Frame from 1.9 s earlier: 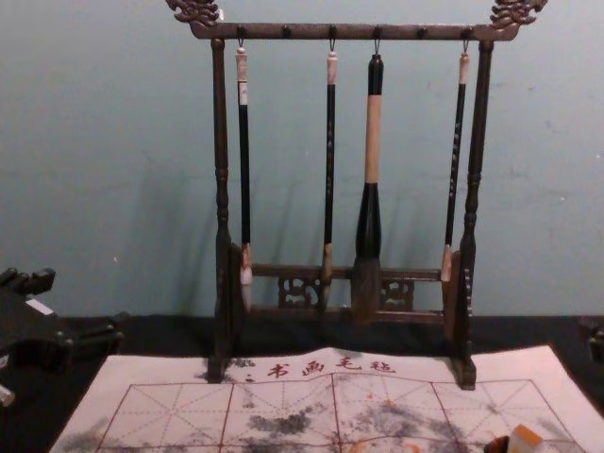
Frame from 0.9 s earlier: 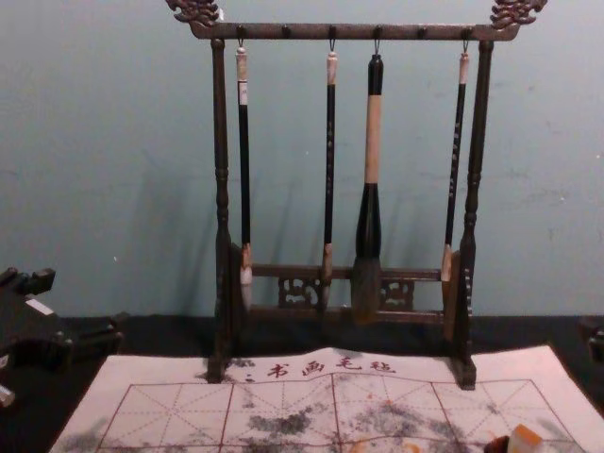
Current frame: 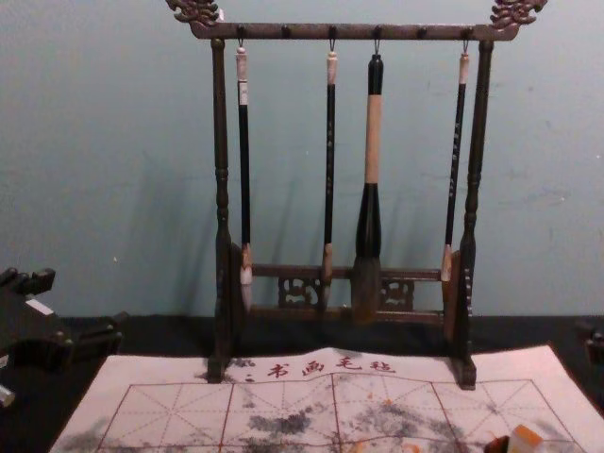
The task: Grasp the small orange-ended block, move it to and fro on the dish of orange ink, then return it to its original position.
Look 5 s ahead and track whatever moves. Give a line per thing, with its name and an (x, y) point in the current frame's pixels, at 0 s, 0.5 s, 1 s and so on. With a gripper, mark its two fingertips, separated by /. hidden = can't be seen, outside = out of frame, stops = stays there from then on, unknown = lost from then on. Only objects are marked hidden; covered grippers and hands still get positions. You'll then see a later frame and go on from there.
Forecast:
right gripper: (602, 302)/(581, 334) (602, 301)/(577, 335) (602, 300)/(572, 336) (579, 364)/(522, 425) (563, 393)/(510, 451) (549, 404)/(499, 451) (545, 411)/(496, 451) (544, 412)/(495, 451) (539, 415)/(494, 451) (530, 423)/(494, 451) (528, 430)/(504, 450)

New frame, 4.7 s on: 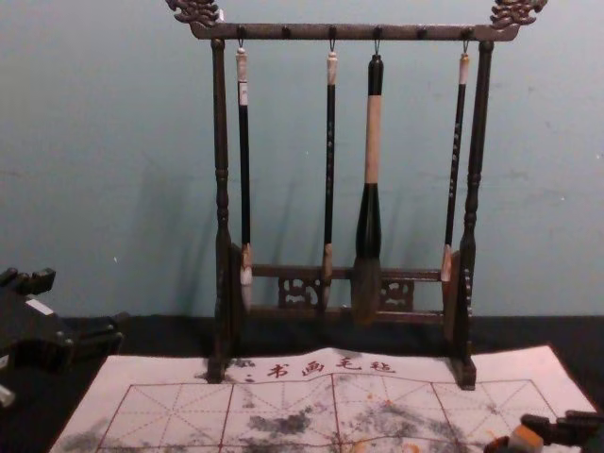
small orange-ended block: (523, 443) (528, 442) (528, 442) (532, 440) (521, 423) (501, 396) (481, 369) (440, 387) (395, 416) (350, 444) (342, 449)
right gripper: (527, 426)/(494, 451) (528, 432)/(511, 447) (529, 432)/(511, 447) (533, 429)/(515, 445) (526, 407)/(506, 423) (510, 373)/(490, 388) (494, 339)/(473, 353) (451, 362)/(431, 377) (402, 400)/(382, 415) (353, 438)/(333, 451) (344, 449)/(325, 451)

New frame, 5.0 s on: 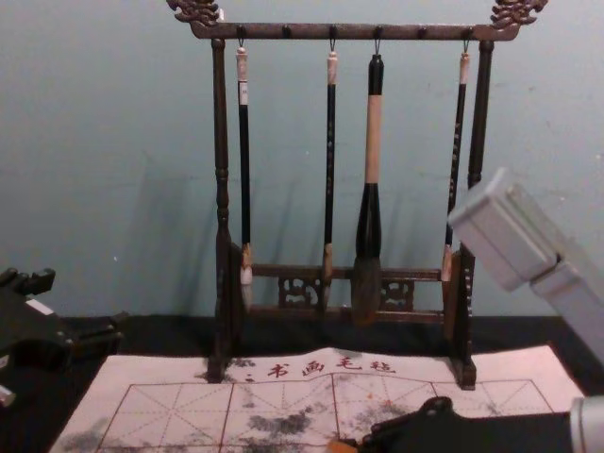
small orange-ended block: (342, 449) (331, 445) (355, 437) (371, 442) (367, 447) (345, 447) (338, 440) (358, 437) (371, 442) (355, 447) (329, 445)
right gripper: (344, 449)/(325, 451) (334, 440)/(316, 451) (359, 425)/(339, 444) (374, 435)/(354, 449) (370, 445)/(350, 451) (348, 445)/(328, 451) (342, 430)/(322, 446) (361, 422)/(342, 441) (374, 433)/(354, 447) (358, 445)/(338, 451) (332, 441)/(313, 451)

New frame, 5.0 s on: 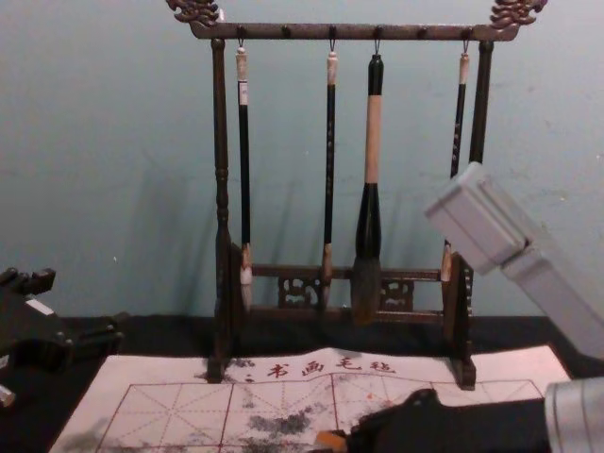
small orange-ended block: (329, 445) (344, 435) (374, 439) (363, 449) (342, 449) (359, 443) (376, 438) (407, 423) (493, 395) (545, 393) (546, 409)
right gripper: (332, 441)/(313, 451) (348, 421)/(328, 439) (378, 428)/(357, 443) (366, 449)/(346, 451) (346, 449)/(326, 451) (363, 437)/(343, 447) (380, 424)/(359, 441) (413, 392)/(393, 408) (503, 360)/(483, 375) (556, 360)/(537, 375) (557, 377)/(537, 392)

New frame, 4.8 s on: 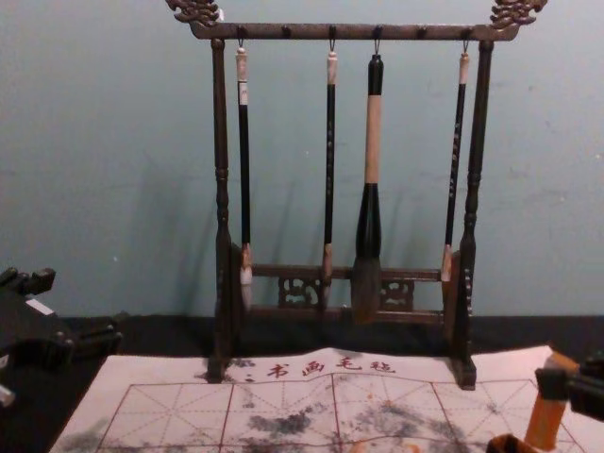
small orange-ended block: (550, 401) (541, 422) (531, 435) (529, 436) (526, 436) (524, 437) (530, 439) (536, 440) stops
right gripper: (562, 368)/(542, 383) (550, 390)/(529, 405) (538, 414)/(517, 429) (534, 416)/(513, 432) (531, 418)/(510, 434) (528, 420)/(506, 436) (530, 413)/(497, 442) (532, 407)/(487, 449) (534, 398)/(482, 450) outside outside

